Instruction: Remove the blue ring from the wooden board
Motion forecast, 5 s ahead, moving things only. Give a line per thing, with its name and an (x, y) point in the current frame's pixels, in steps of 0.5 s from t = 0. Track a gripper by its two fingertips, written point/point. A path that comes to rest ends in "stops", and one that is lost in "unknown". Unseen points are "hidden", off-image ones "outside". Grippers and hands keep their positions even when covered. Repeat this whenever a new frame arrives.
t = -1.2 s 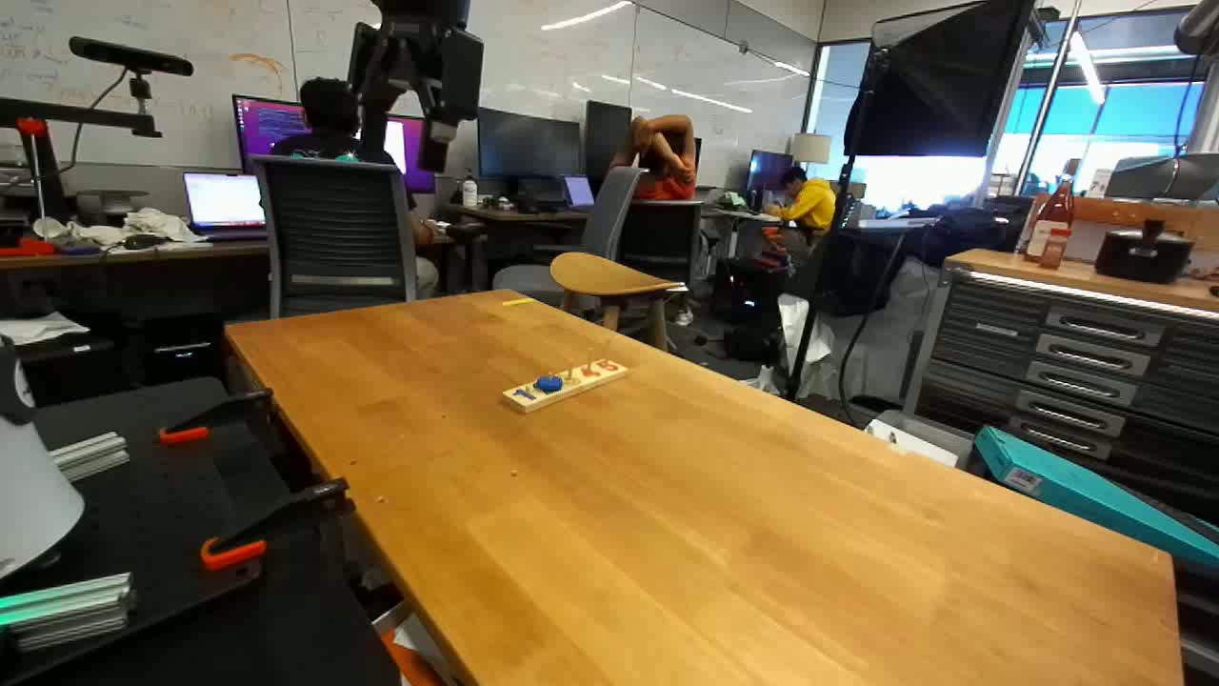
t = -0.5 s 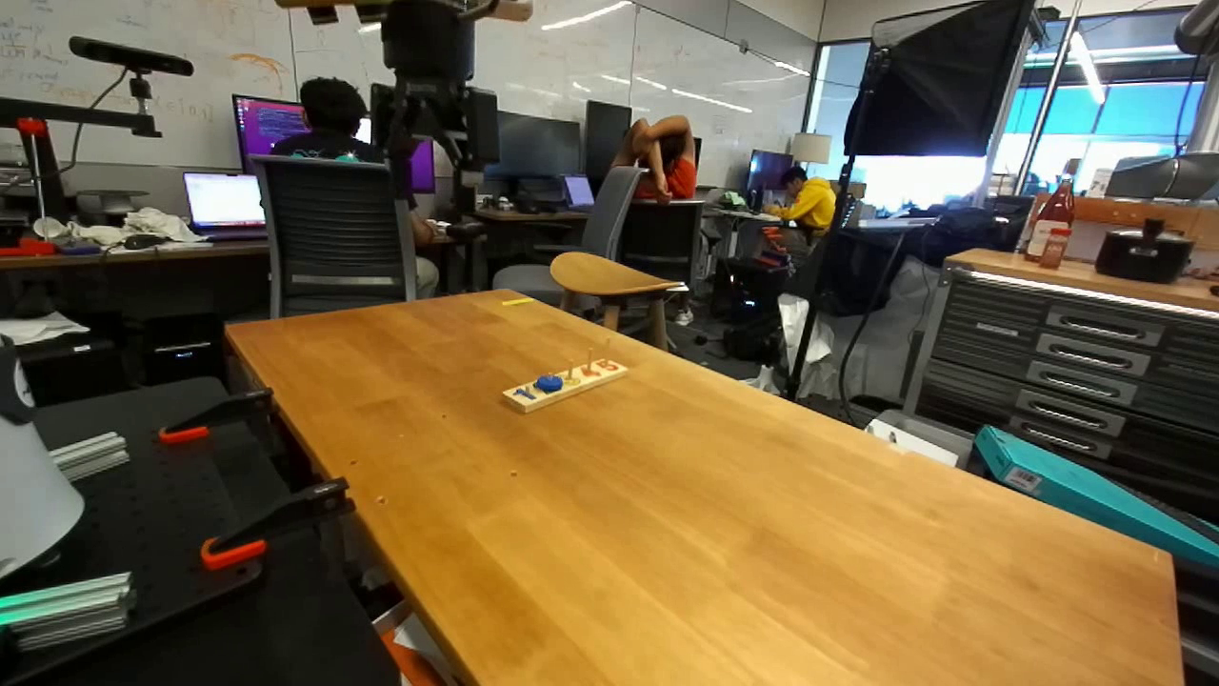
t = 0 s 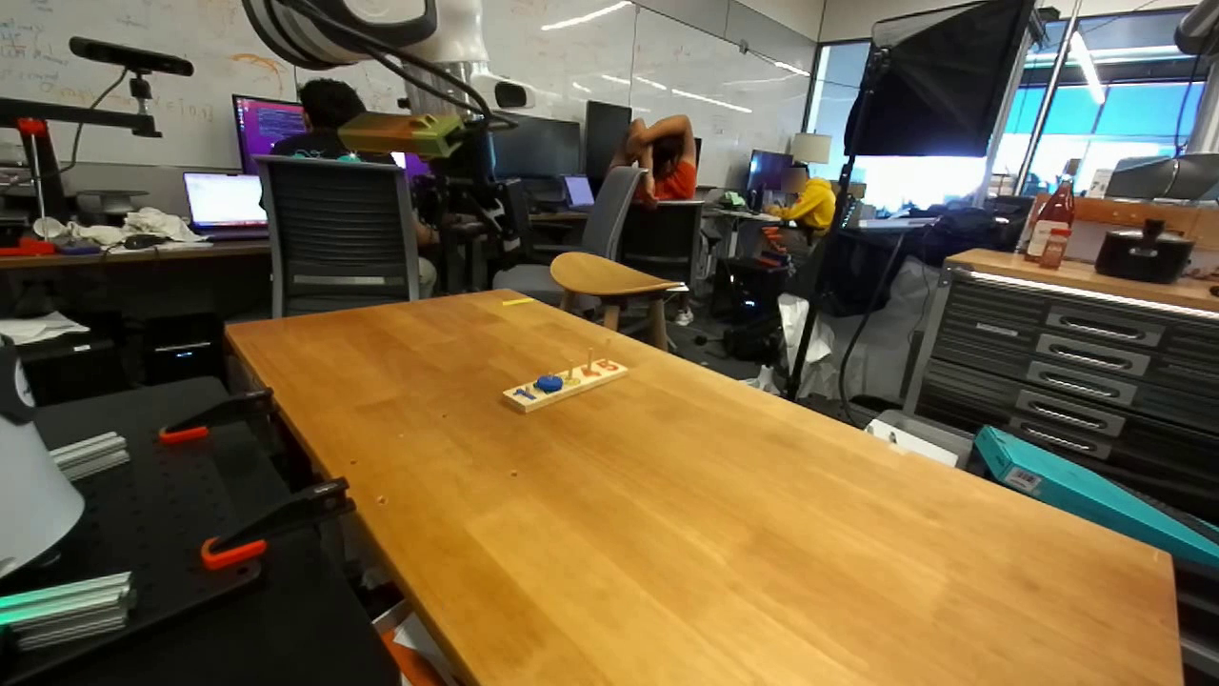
blue ring: (549, 383) (549, 383) (549, 383) (549, 383) (549, 383) (549, 383) (547, 382) (558, 357) (587, 361) (598, 401) (594, 417)
gripper: (508, 269)/(454, 261) (548, 322)/(502, 310) (566, 355)/(525, 340) (560, 376)/(522, 359) (560, 383)/(523, 366) (562, 387)/(528, 372) (558, 386)/(541, 378) (564, 371)/(547, 363) (602, 355)/(584, 349) (612, 419)/(594, 410) (595, 363)/(557, 348)

